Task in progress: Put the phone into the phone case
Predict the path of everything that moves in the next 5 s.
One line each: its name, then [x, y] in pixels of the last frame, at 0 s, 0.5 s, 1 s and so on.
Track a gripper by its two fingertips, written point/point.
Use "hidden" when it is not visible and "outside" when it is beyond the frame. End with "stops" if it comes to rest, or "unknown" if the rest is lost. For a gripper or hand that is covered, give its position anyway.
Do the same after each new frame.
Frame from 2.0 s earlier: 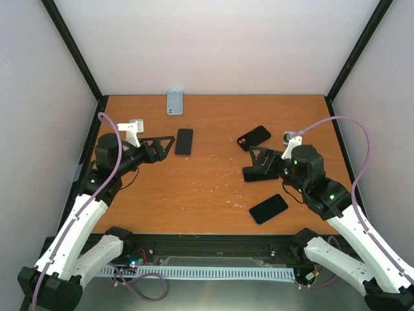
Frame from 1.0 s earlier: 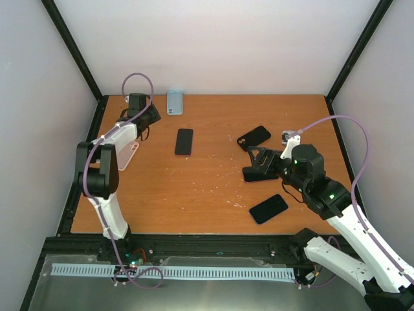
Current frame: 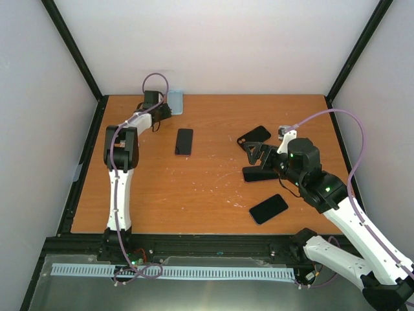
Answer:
light blue phone case: [175, 102] [176, 104] [178, 106] [178, 106] [178, 106] [176, 107] [175, 113] [191, 133] [200, 157] [204, 170] [204, 170]
robot's left gripper: [161, 113]/[168, 110] [164, 111]/[164, 111] [153, 110]/[154, 109] [159, 110]/[167, 108] [161, 108]/[168, 107] [163, 112]/[166, 112] [157, 116]/[157, 116] [179, 142]/[179, 142] [191, 168]/[191, 168] [186, 176]/[199, 173] [175, 151]/[195, 148]
robot's right gripper: [246, 144]/[268, 147] [248, 144]/[270, 148] [251, 149]/[272, 154] [251, 152]/[272, 156] [249, 151]/[270, 156] [247, 148]/[268, 153] [250, 149]/[271, 154] [252, 154]/[274, 160] stops

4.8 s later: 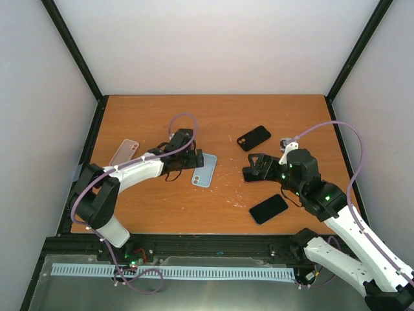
black phone with magenta edge: [184, 142] [184, 142] [184, 142] [184, 142] [183, 143] [184, 144] [188, 146] [192, 149] [203, 158] [206, 167] [205, 169]
robot's left gripper: [180, 161]/[202, 158] [170, 140]/[187, 138] [172, 141]/[192, 142] [174, 142]/[193, 143] [175, 141]/[191, 143] [174, 144]/[191, 145] [175, 142]/[191, 144] [175, 147]/[191, 149] [198, 157]/[213, 158] [200, 166]/[215, 167] [198, 167]/[214, 168]
robot's right gripper: [250, 155]/[271, 160] [250, 155]/[272, 158] [256, 152]/[277, 155] [255, 152]/[277, 154] [255, 151]/[277, 154] [255, 151]/[277, 154] [258, 151]/[280, 154] [258, 151]/[280, 154] [257, 152]/[279, 156] stops

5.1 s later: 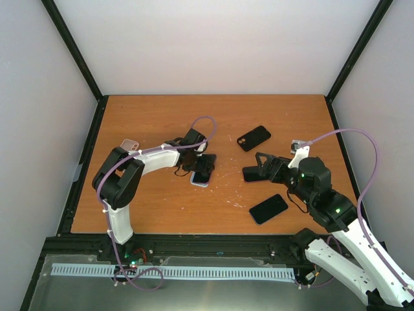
light blue phone case: [203, 170] [202, 169] [201, 169] [201, 169] [201, 169] [203, 170] [203, 170] [203, 170] [203, 169] [206, 178] [209, 185]
black phone with magenta edge: [204, 169] [204, 169] [203, 168] [203, 168] [203, 168] [206, 168] [206, 168] [204, 168] [203, 168] [206, 177] [209, 183]
robot's left gripper: [198, 167]/[213, 168] [196, 166]/[212, 167] [192, 162]/[210, 162] [183, 166]/[197, 163] [190, 171]/[198, 169] [194, 177]/[201, 175] [193, 173]/[200, 171] [194, 173]/[199, 172] [194, 173]/[198, 172] [201, 183]/[205, 182] [198, 185]/[203, 183]
robot's right gripper: [257, 153]/[278, 158] [256, 154]/[277, 158] [251, 156]/[272, 160] [235, 167]/[244, 170] [224, 176]/[231, 177] [214, 173]/[219, 174] [211, 171]/[214, 172] [209, 171]/[211, 172] [208, 170]/[210, 170] [216, 179]/[218, 179] [215, 190]/[222, 191]

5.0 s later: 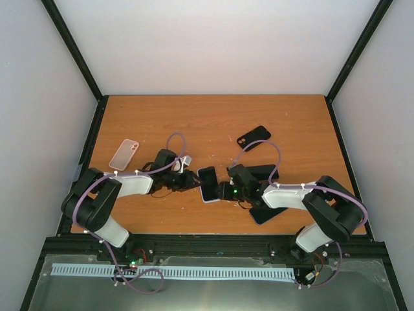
light blue phone case: [209, 185] [207, 185] [203, 185] [200, 184] [199, 184] [200, 181] [203, 175] [206, 170] [206, 168] [209, 167] [210, 166]
black phone with magenta edge: [209, 183] [207, 184] [203, 184] [199, 183] [198, 183] [199, 180] [202, 175] [205, 170] [206, 168] [208, 167] [209, 166]
robot's left gripper: [198, 184]/[203, 182] [196, 185]/[201, 183] [193, 187]/[199, 185] [192, 188]/[199, 185] [192, 190]/[198, 188] [192, 190]/[198, 188] [192, 190]/[199, 188] [189, 176]/[199, 173] [196, 166]/[198, 166] stops
robot's right gripper: [215, 190]/[223, 191] [203, 184]/[215, 186] [202, 185]/[210, 188] [198, 181]/[206, 184] [199, 183]/[203, 185] [201, 184]/[202, 185] [203, 184]/[204, 185] [210, 173]/[211, 173] [213, 171]/[213, 171] stops

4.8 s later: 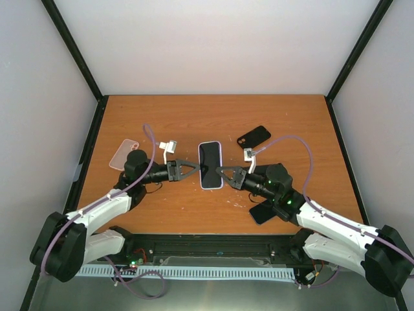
light blue phone case: [211, 165] [207, 168] [206, 177] [206, 183] [207, 182] [209, 176] [208, 166] [207, 163] [207, 163] [204, 166] [200, 157]
black phone with magenta edge: [210, 165] [207, 168] [206, 176] [206, 183] [207, 182] [209, 176] [208, 166] [207, 163] [207, 163] [205, 166] [201, 157]
robot's left gripper: [198, 168]/[200, 167] [199, 168]/[199, 168] [198, 175]/[198, 175] [198, 181]/[198, 182] [199, 179]/[199, 179] [201, 175]/[201, 176] [200, 164]/[200, 164] [199, 162]/[199, 162] [199, 163]/[200, 163] [198, 165]/[199, 165] [192, 153]/[194, 152]
robot's right gripper: [217, 169]/[218, 169] [213, 172]/[214, 172] [217, 170]/[222, 170] [214, 161]/[223, 161] [217, 163]/[217, 163] [212, 167]/[222, 166] [213, 182]/[220, 181] [217, 180]/[218, 180] [215, 179]/[222, 180] [221, 176]/[238, 178] [226, 176]/[244, 177]

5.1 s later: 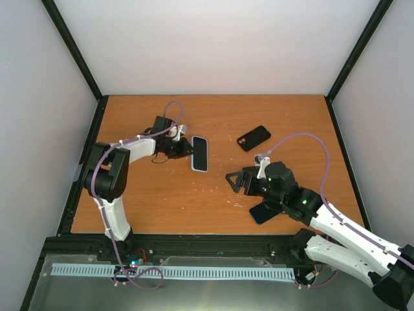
pink phone case: hidden hidden hidden hidden [124, 155] [127, 156] [144, 162] [158, 168] [165, 173] [171, 176] [171, 176]
robot's left gripper: [192, 152]/[194, 151] [181, 152]/[195, 148] [143, 146]/[160, 136] [129, 152]/[143, 143] [128, 158]/[140, 152] [132, 156]/[136, 154] [150, 157]/[150, 157] [174, 167]/[174, 167] [176, 171]/[185, 166] [164, 152]/[181, 147] [158, 151]/[177, 148]
robot's right gripper: [227, 176]/[245, 178] [229, 177]/[248, 180] [230, 176]/[249, 179] [230, 176]/[249, 178] [232, 174]/[251, 177] [234, 175]/[252, 177] [239, 176]/[258, 177] [242, 169]/[265, 167] [236, 163]/[261, 150] [242, 174]/[257, 154] [256, 183]/[268, 164]

